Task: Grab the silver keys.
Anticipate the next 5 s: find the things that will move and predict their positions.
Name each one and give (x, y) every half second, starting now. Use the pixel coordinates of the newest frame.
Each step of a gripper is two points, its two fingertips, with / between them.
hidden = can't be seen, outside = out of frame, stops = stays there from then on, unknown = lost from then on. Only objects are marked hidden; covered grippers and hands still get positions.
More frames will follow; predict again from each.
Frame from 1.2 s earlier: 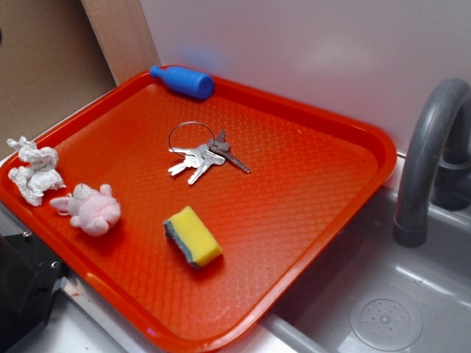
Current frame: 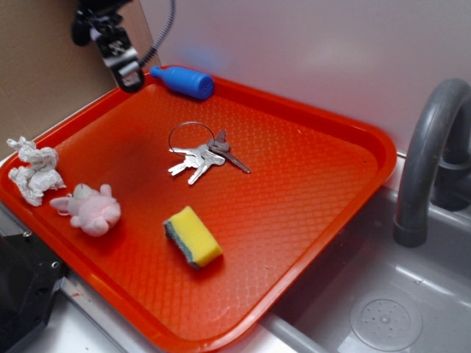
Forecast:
silver keys on a ring: (205, 153) (205, 153) (205, 153) (205, 153) (205, 153) (205, 153) (205, 153) (206, 152) (185, 131) (127, 88) (91, 62)
robot's right gripper: (119, 60)/(134, 81) (156, 86)/(173, 111) (167, 118)/(180, 142) (148, 146)/(153, 159) (137, 148)/(141, 159) (125, 91)/(135, 115) (163, 111)/(175, 141) (190, 128)/(200, 152) (202, 134)/(206, 145) (150, 85)/(155, 91) (65, 6)/(74, 10)

